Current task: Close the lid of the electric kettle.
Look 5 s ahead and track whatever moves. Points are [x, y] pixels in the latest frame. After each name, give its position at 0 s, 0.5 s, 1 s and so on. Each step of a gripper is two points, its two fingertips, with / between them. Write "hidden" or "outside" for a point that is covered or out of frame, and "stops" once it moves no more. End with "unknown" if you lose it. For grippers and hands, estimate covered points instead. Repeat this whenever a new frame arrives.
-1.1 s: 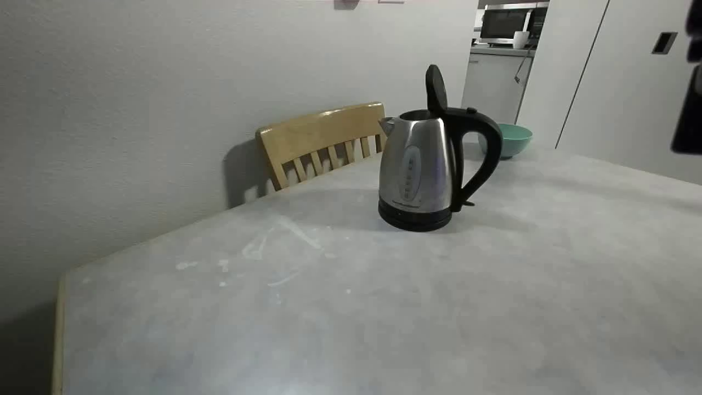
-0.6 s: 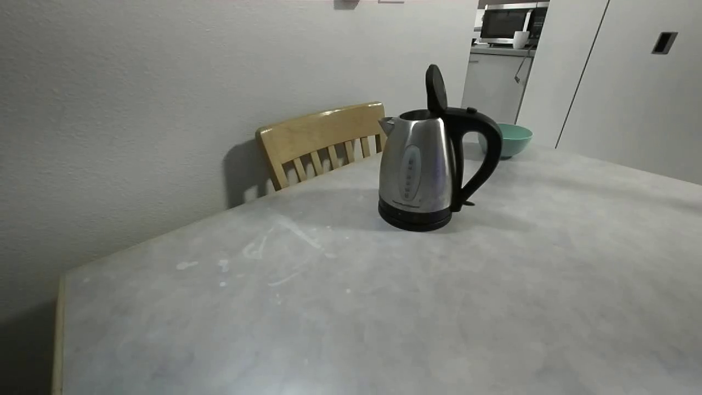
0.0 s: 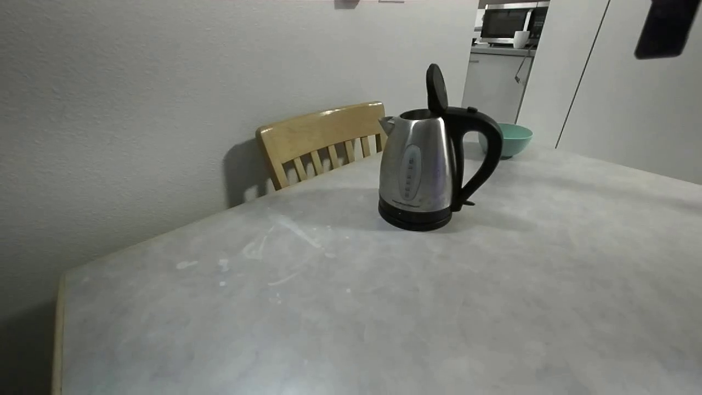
black kettle lid: [435, 90] [435, 90] [435, 90] [435, 90] [435, 90] [435, 90] [435, 90] [427, 95] [419, 110] [421, 112] [431, 111]
black robot gripper: [657, 56]/[701, 70] [609, 45]/[632, 57] [552, 25]/[575, 16] [520, 26]/[543, 16] [483, 45]/[501, 38] [456, 52]/[461, 50] [446, 59]/[451, 57] [433, 93]/[437, 91] [421, 107]/[425, 105] [415, 111]/[419, 108] [427, 110]/[430, 108]

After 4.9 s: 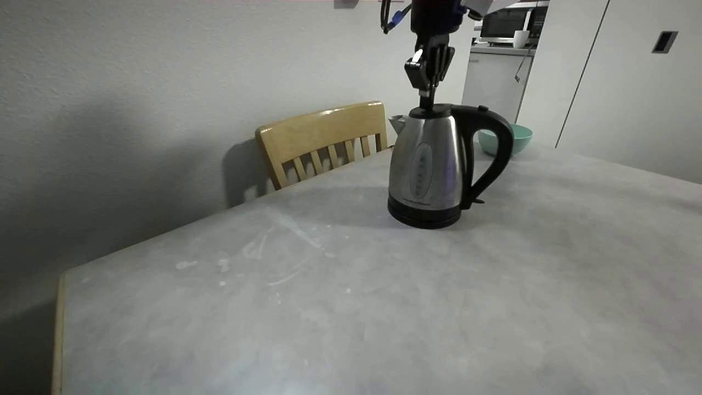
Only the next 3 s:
black robot gripper: [426, 110]/[429, 108] [433, 108]/[436, 106] [424, 87]/[429, 85] [431, 59]/[436, 56] [427, 63]/[447, 55] [428, 56]/[466, 47] [433, 46]/[480, 39]

